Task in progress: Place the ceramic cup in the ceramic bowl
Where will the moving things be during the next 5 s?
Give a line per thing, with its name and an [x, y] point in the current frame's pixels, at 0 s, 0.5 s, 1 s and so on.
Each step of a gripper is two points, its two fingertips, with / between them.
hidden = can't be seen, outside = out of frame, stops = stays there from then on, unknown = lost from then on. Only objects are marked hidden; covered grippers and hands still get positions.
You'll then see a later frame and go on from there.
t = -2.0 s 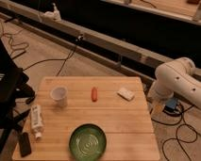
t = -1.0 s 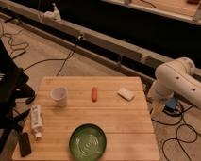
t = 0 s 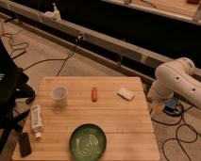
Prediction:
robot's right gripper: [154, 115]/[150, 96] [154, 114]/[150, 95] [146, 112]/[143, 95] [130, 108]/[127, 91] [113, 108]/[108, 91] [90, 112]/[83, 95] [89, 113]/[81, 95] [90, 108]/[85, 91] [78, 107]/[72, 91] [68, 103]/[61, 89] [64, 104]/[57, 91]

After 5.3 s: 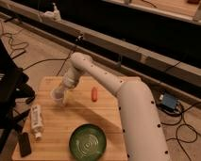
translucent white cup: [59, 96] [62, 94] [63, 94] [69, 92] [75, 89] [83, 92] [92, 104] [95, 109] [94, 112] [92, 117] [89, 127]
robot's right gripper: [64, 104]/[58, 92] [65, 100]/[62, 96] [65, 97]/[65, 96] [67, 91]/[67, 90] [76, 89]/[76, 88] [88, 96]/[87, 94] [98, 109]/[97, 107] [101, 116]/[100, 114] [101, 116]/[100, 115] [98, 123]/[97, 121] [93, 133]/[92, 131]

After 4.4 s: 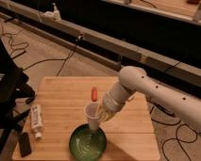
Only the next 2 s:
translucent white cup: [93, 116] [90, 125] [90, 130] [91, 129] [91, 131]
robot's right gripper: [99, 121]/[98, 119] [94, 131]/[93, 129] [97, 139]/[92, 132] [102, 141]/[91, 123] [102, 142]/[90, 123]

